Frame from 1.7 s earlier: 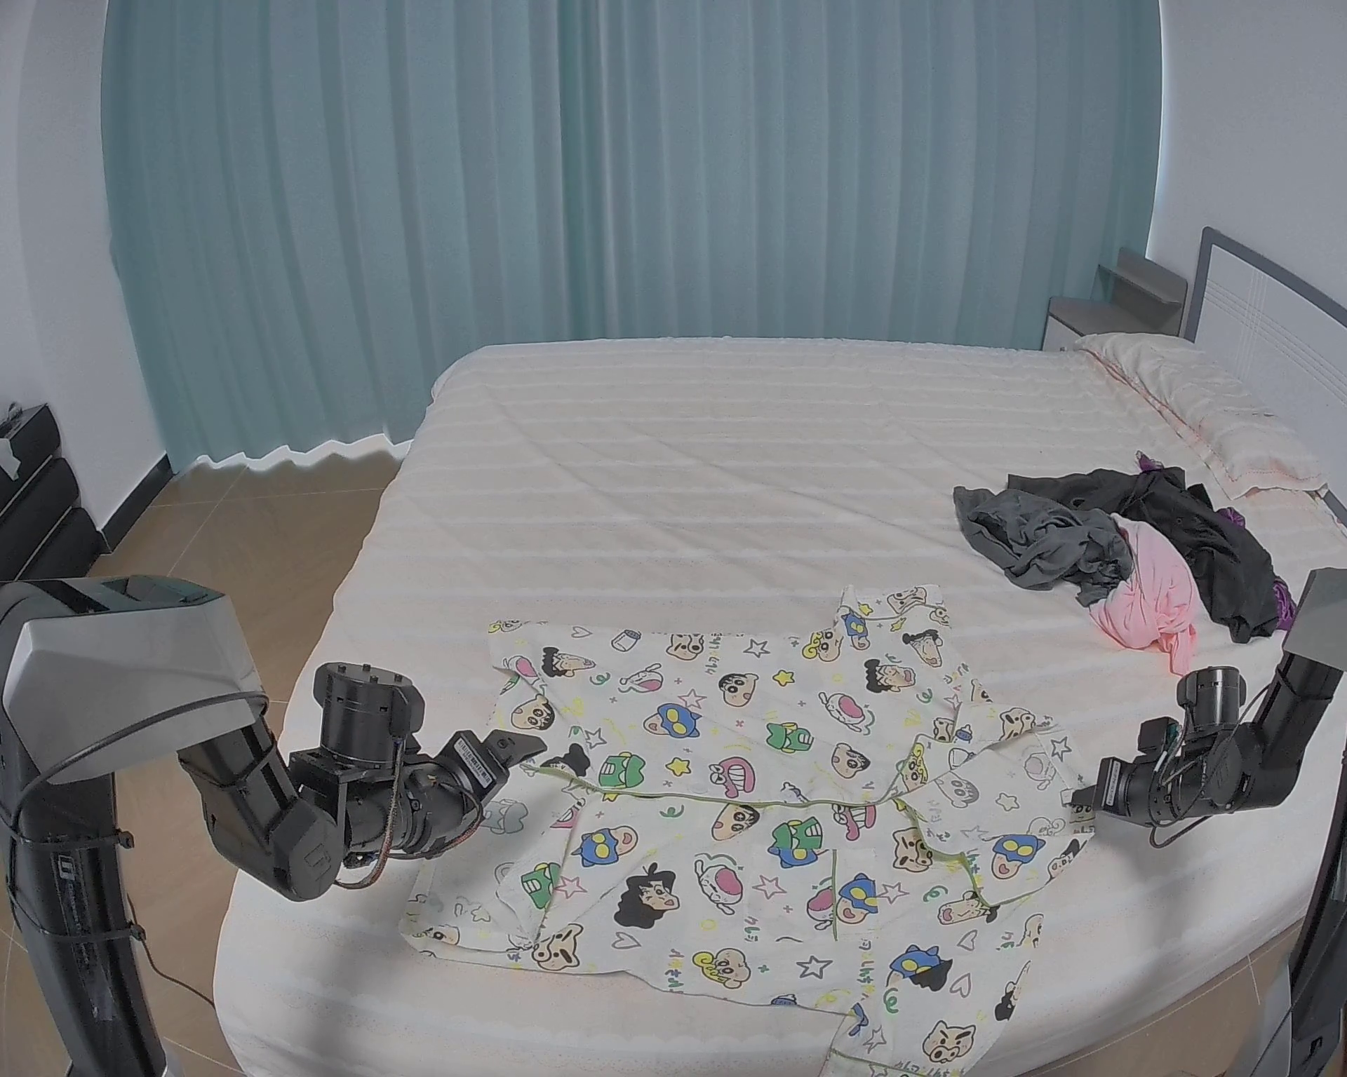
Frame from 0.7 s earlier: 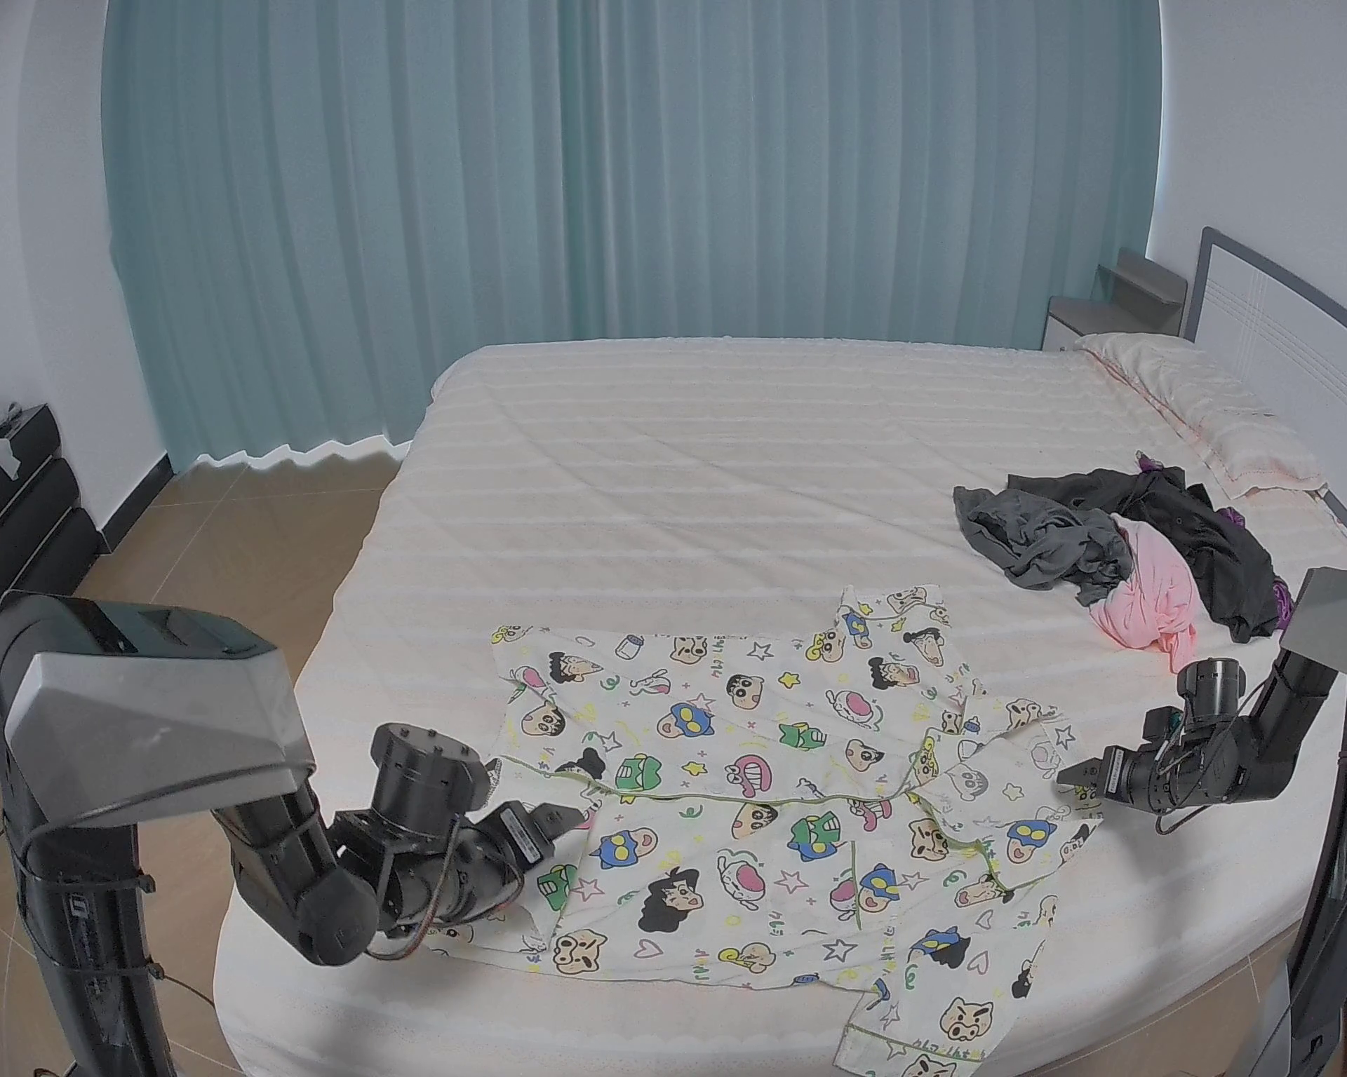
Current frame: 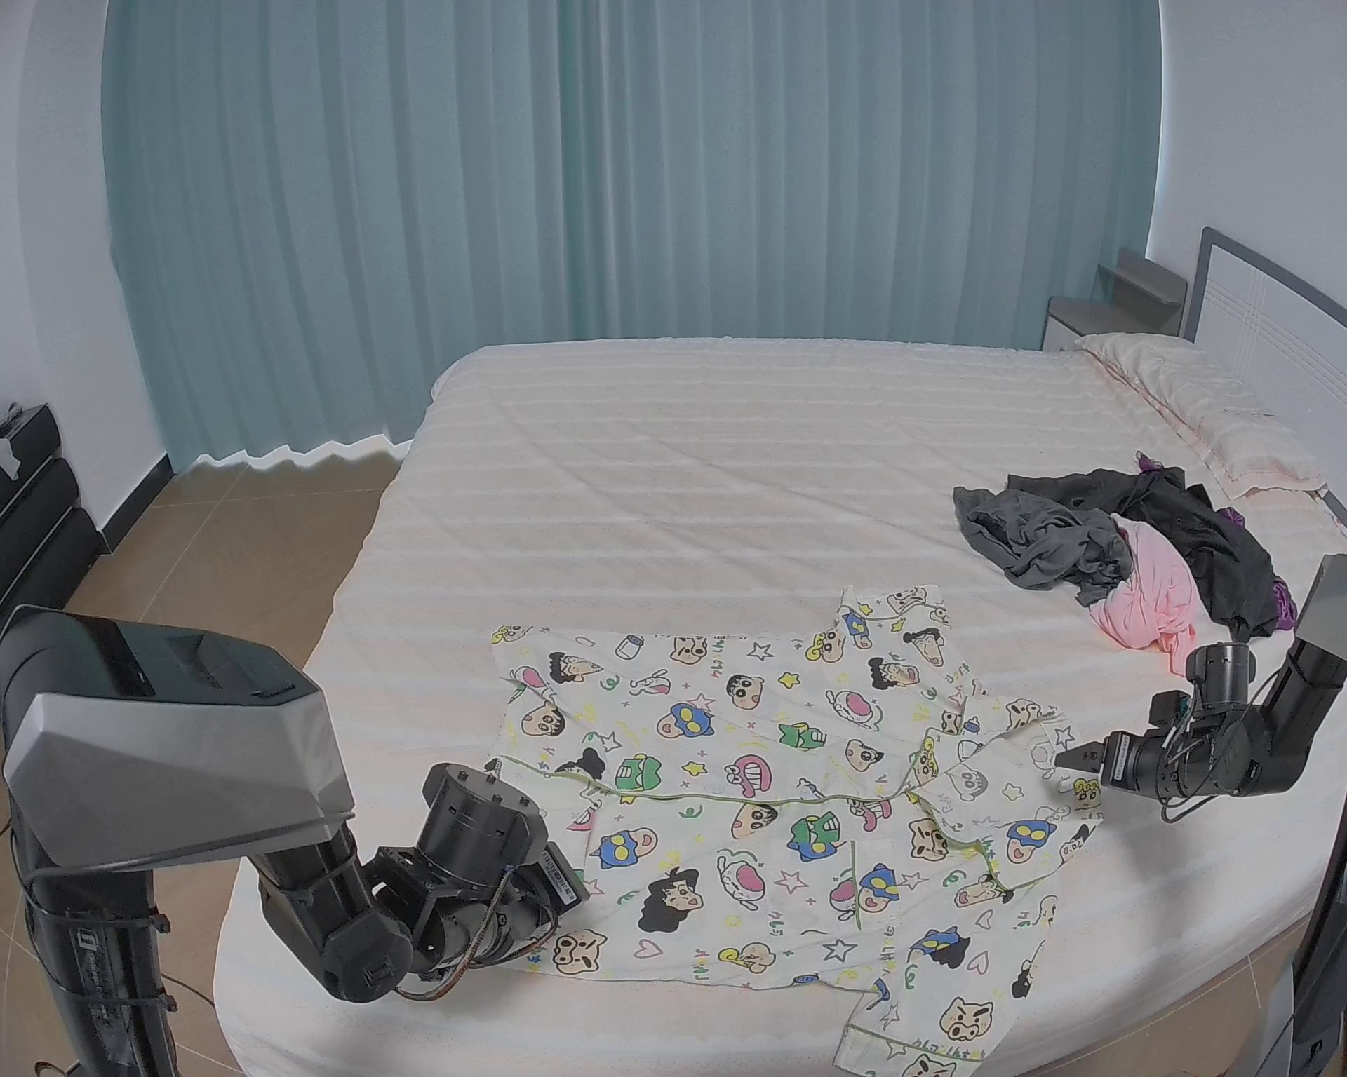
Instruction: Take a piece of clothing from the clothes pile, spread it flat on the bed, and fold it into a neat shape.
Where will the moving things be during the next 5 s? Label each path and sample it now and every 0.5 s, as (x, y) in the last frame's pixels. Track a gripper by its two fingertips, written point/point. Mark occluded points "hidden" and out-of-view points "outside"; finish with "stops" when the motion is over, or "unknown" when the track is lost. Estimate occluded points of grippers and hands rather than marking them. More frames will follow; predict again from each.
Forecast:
robot's left gripper: (552, 897)/(562, 891) (516, 838)/(520, 837) (474, 798)/(478, 797) (422, 775)/(496, 762) (438, 809)/(510, 769) (456, 819)/(540, 794) (478, 786)/(481, 785) (473, 746)/(478, 744) (402, 746)/(479, 710) (472, 710)/(543, 676) (496, 733)/(569, 712)

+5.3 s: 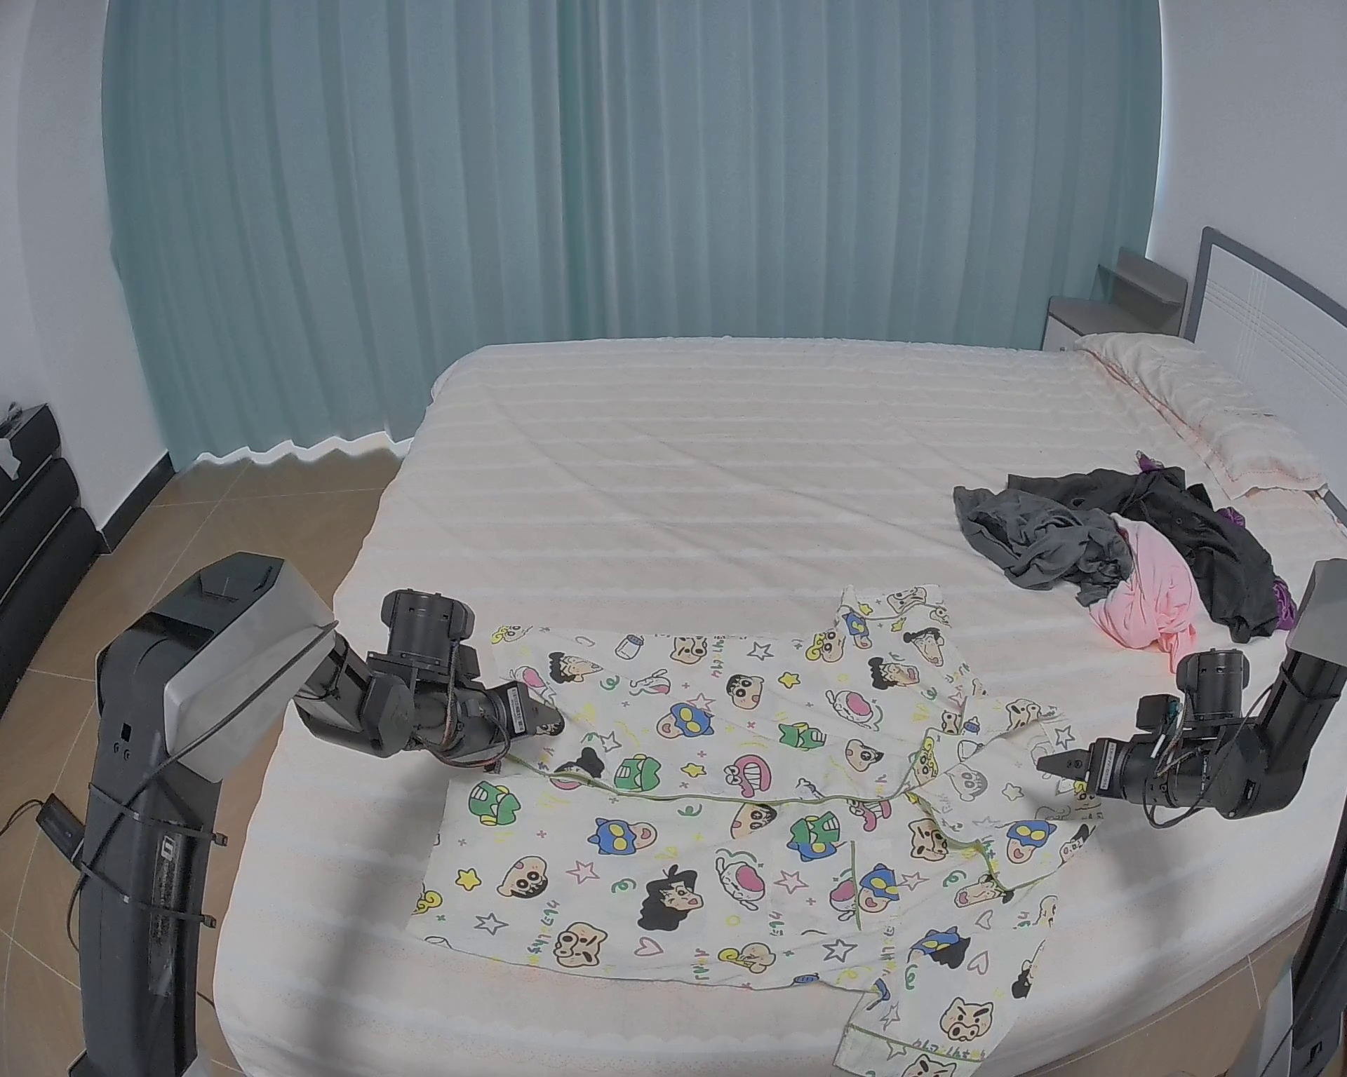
robot's left gripper: (515, 734)/(548, 724) (504, 745)/(508, 744) (483, 767)/(487, 765) (449, 773)/(523, 748) (461, 739)/(535, 699) (473, 736)/(477, 734) (457, 750)/(461, 748) (413, 792)/(483, 738) (432, 819)/(495, 757) (447, 814)/(504, 752) (449, 810)/(499, 743)
robot's right gripper: (1042, 763)/(1101, 775) (1042, 765)/(1101, 777) (1042, 765)/(1101, 777) (1042, 764)/(1101, 776) (1041, 764)/(1100, 776) (1039, 765)/(1098, 776) (1039, 765)/(1098, 776) (1042, 727)/(1099, 748) (1002, 608)/(1057, 648) (940, 596)/(993, 641) (915, 619)/(967, 663)

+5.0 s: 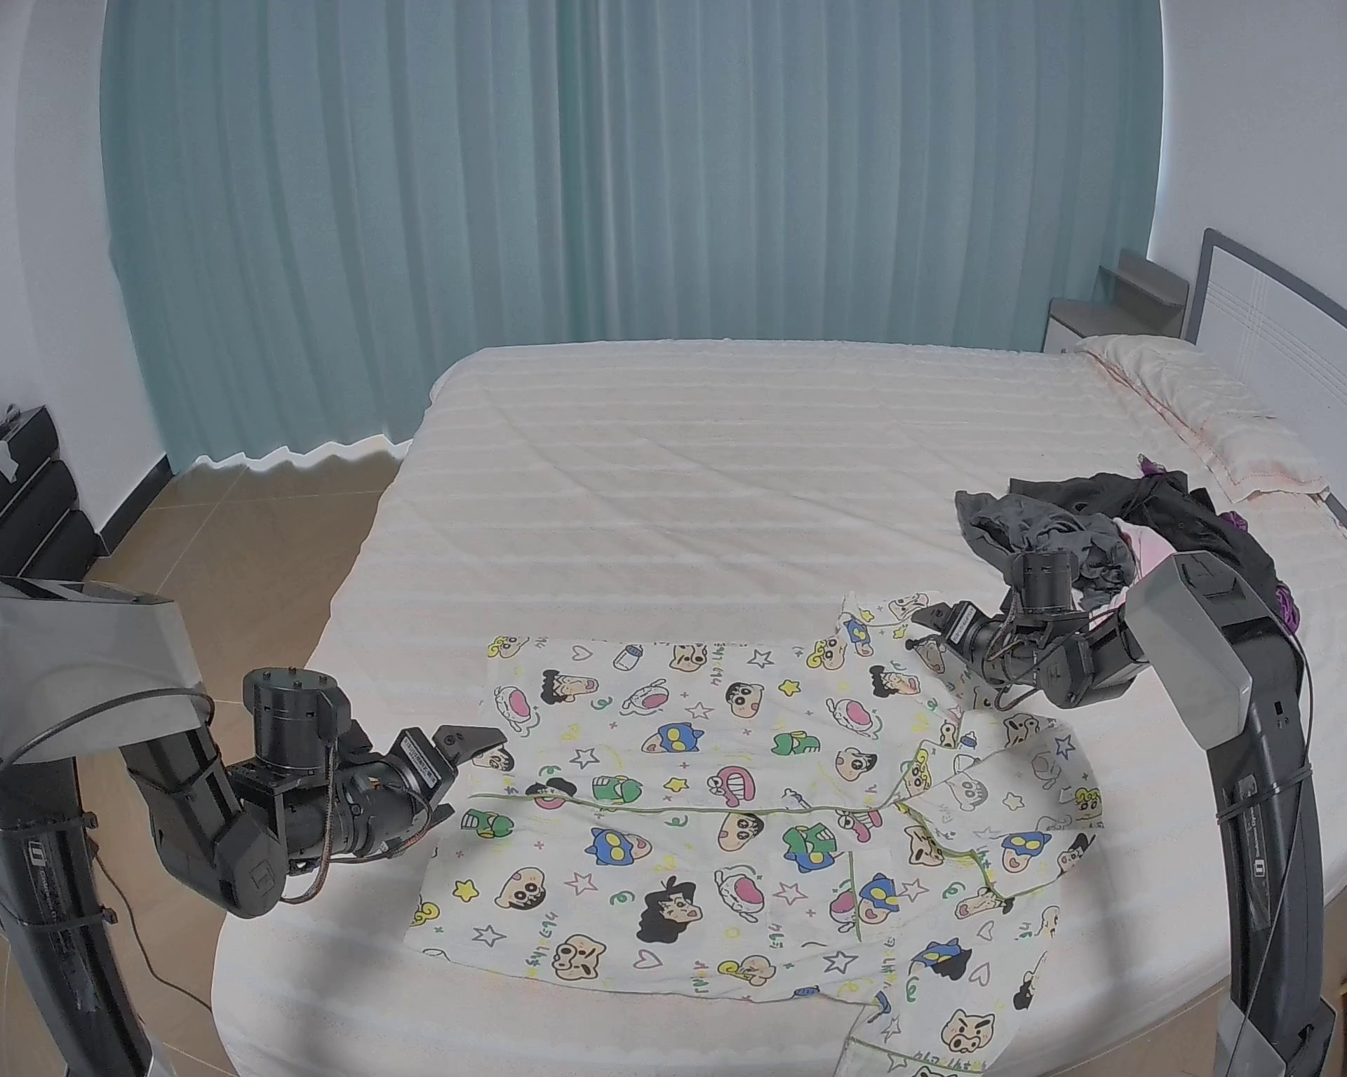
white cartoon-print pajama shirt: (770, 827) (770, 848) (760, 850) (756, 853) (751, 856) (751, 856) (751, 856) (750, 839) (748, 801) (747, 767) (747, 765)
robot's left gripper: (449, 810)/(499, 743) (450, 815)/(500, 749) (450, 817)/(501, 751) (450, 818)/(501, 752) (450, 817)/(501, 751) (450, 817)/(501, 751) (450, 818)/(501, 752) (450, 819)/(501, 753) (445, 831)/(496, 765) (430, 906)/(503, 853) (426, 886)/(507, 840)
robot's right gripper: (915, 619)/(967, 663) (910, 622)/(963, 665) (918, 618)/(970, 662) (904, 626)/(957, 668) (923, 647)/(926, 650) (937, 613)/(940, 615) (925, 586)/(970, 633) (967, 609)/(1017, 655) (1008, 663)/(1064, 706) (1004, 791)/(1059, 840) (978, 828)/(1036, 875)

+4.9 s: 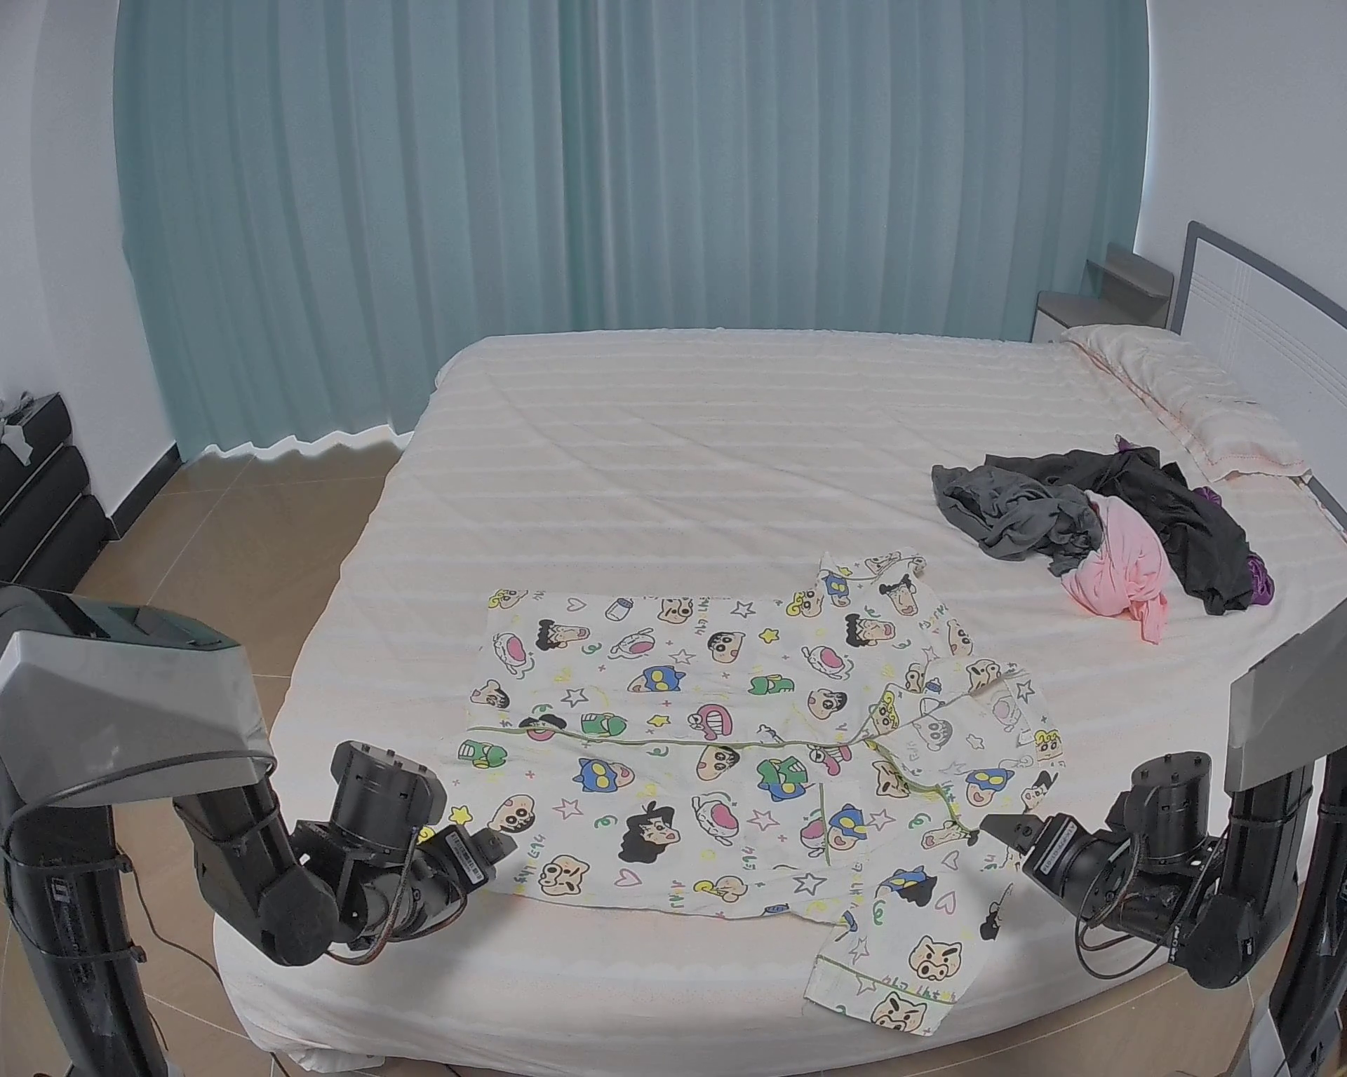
robot's left gripper: (426, 892)/(506, 844) (419, 872)/(504, 837) (453, 861)/(457, 859) (438, 852)/(441, 850) (441, 858)/(444, 856) (447, 856)/(451, 854) (454, 854)/(457, 853) (456, 851)/(460, 849) (457, 849)/(460, 847) (455, 851)/(459, 849) (443, 894)/(448, 893)
robot's right gripper: (985, 823)/(1041, 872) (969, 859)/(1035, 896) (955, 874)/(1026, 901) (942, 872)/(1010, 892) (993, 827)/(996, 828) (981, 787)/(1030, 804) (1009, 848)/(1073, 860) (939, 918)/(1009, 919) (941, 941)/(989, 940) (981, 947)/(984, 947) (1019, 972)/(1023, 972)

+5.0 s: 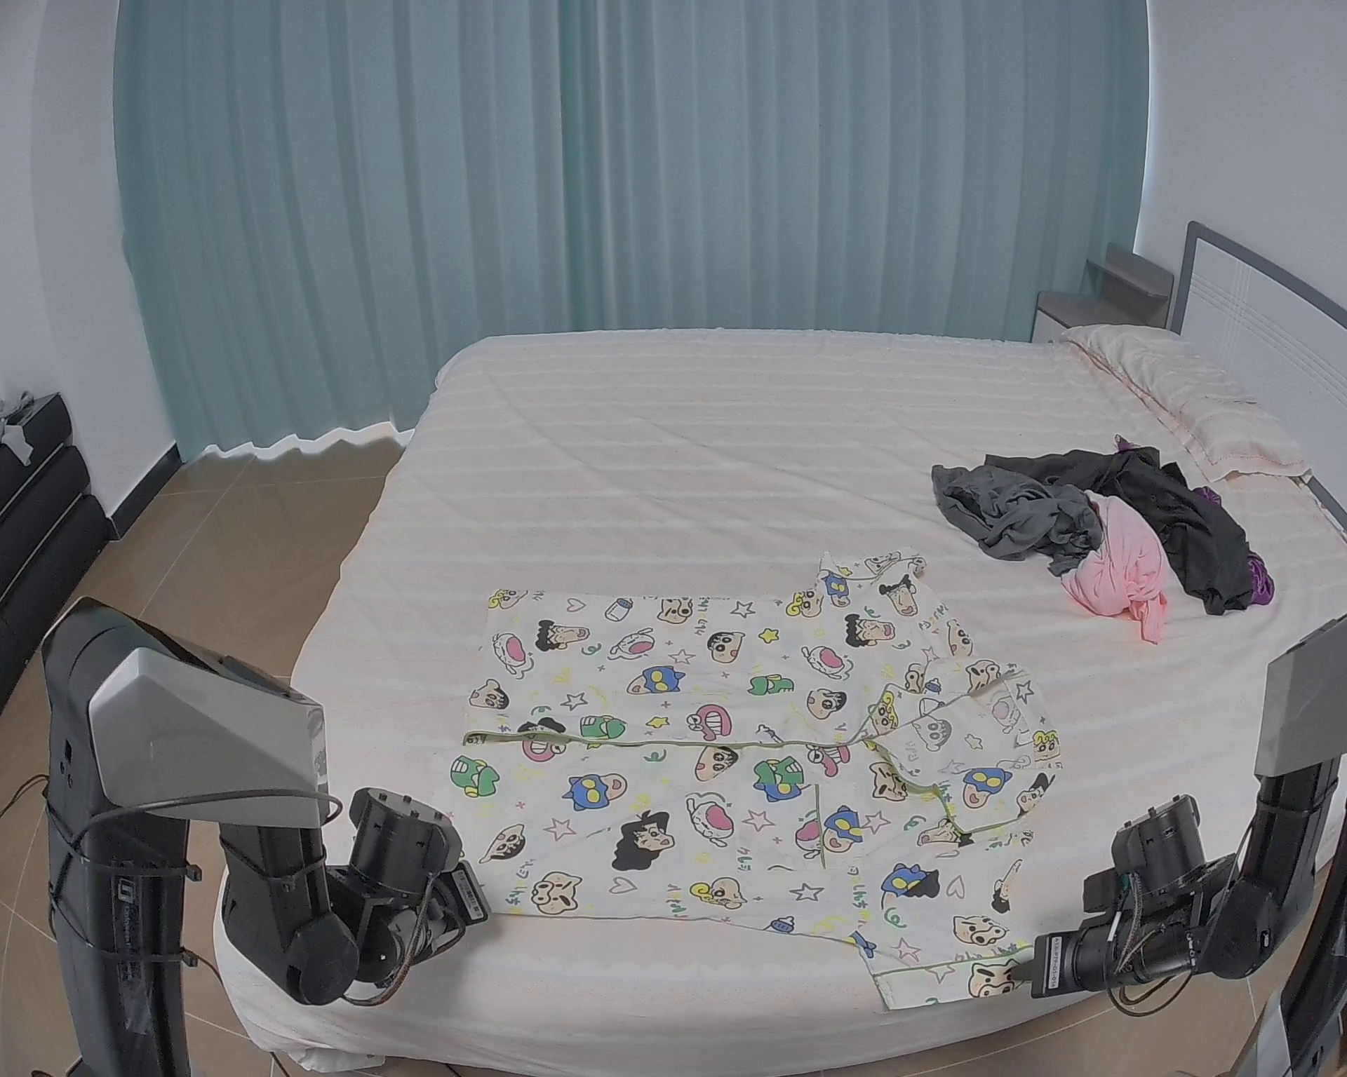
robot's left gripper: (443, 894)/(448, 893) (446, 938)/(451, 938) (423, 950)/(472, 948) (347, 926)/(442, 923) (375, 942)/(458, 922) (382, 937)/(472, 915) (442, 930)/(447, 929) (433, 922)/(438, 921) (415, 936)/(420, 935) (413, 928)/(418, 927) (423, 872)/(428, 871)
robot's right gripper: (1019, 972)/(1023, 972) (1043, 987)/(1046, 986) (1045, 994)/(1049, 994) (1043, 996)/(1047, 995) (1040, 999)/(1044, 998) (1039, 1000)/(1043, 999) (1038, 999)/(1042, 998) (1041, 1004)/(1045, 1003) (1047, 1008)/(1051, 1007) (1052, 1016)/(1056, 1015) (1046, 937)/(1050, 937)

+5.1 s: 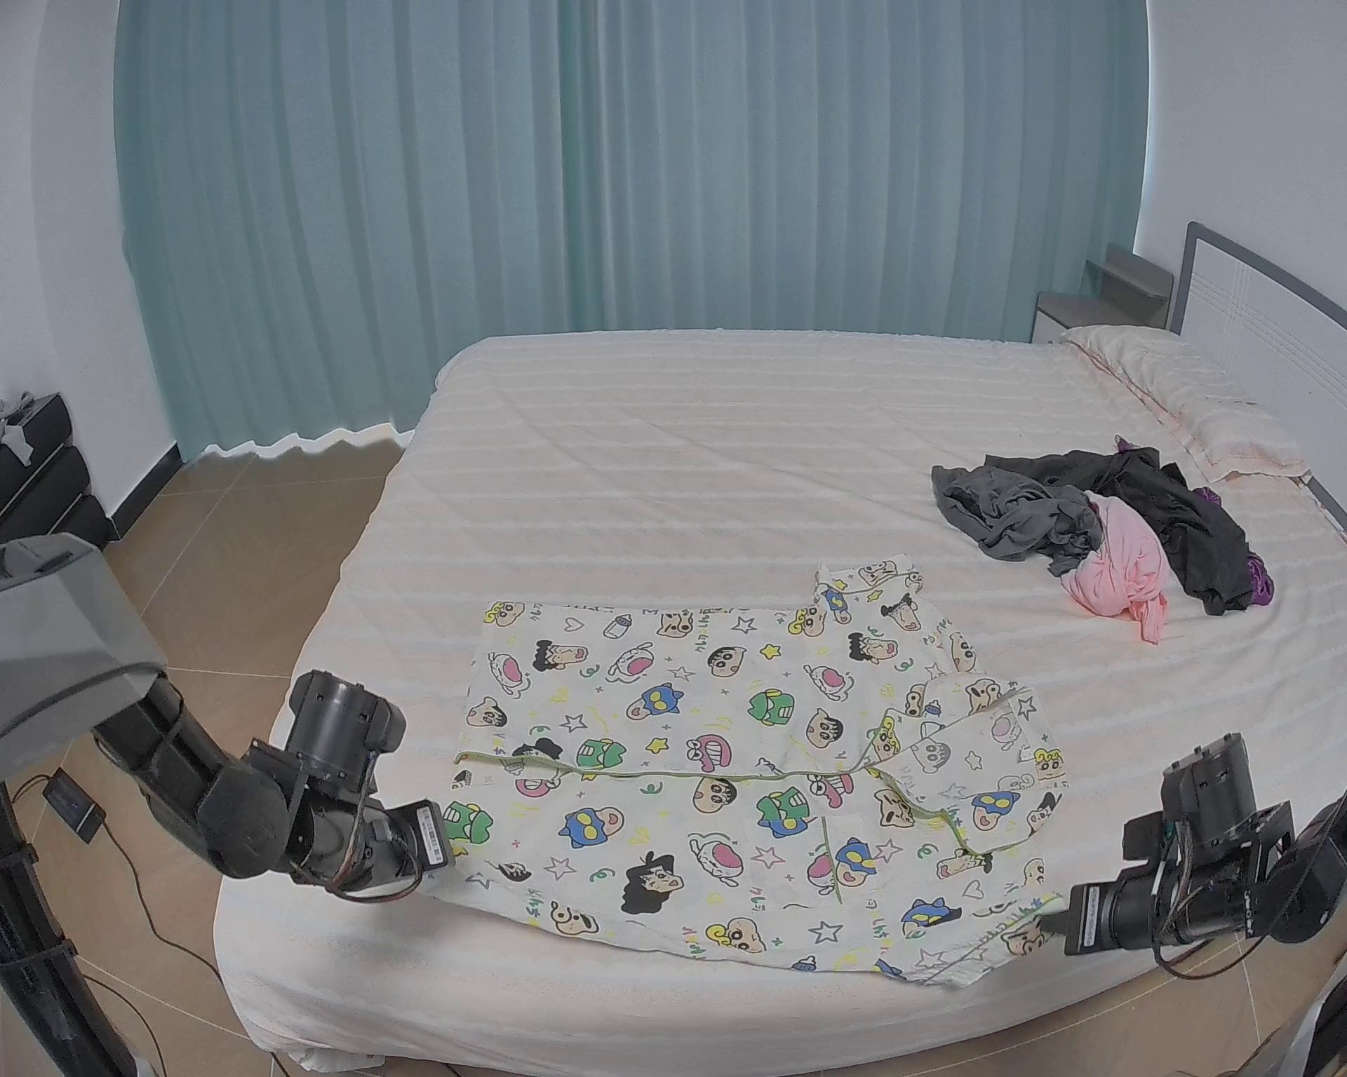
white cartoon-print pajama shirt: (754, 783) (752, 752) (753, 739) (754, 750) (754, 770) (751, 797) (749, 805) (747, 791) (745, 783) (745, 772) (745, 770)
robot's left gripper: (426, 851)/(432, 850) (442, 799)/(447, 798) (429, 808)/(434, 806) (392, 880)/(397, 879) (392, 918)/(398, 917) (387, 955)/(393, 955) (401, 934)/(408, 934) (425, 876)/(431, 875) (431, 850)/(436, 849) (442, 825)/(447, 824) (448, 816)/(453, 814)
robot's right gripper: (1044, 911)/(1048, 911) (1048, 797)/(1052, 798) (1059, 764)/(1063, 765) (1093, 805)/(1097, 805) (1118, 850)/(1122, 850) (1144, 900)/(1148, 900) (1142, 867)/(1146, 866) (1100, 814)/(1104, 813) (1076, 780)/(1080, 780) (1058, 755)/(1062, 756) (1044, 748)/(1048, 749)

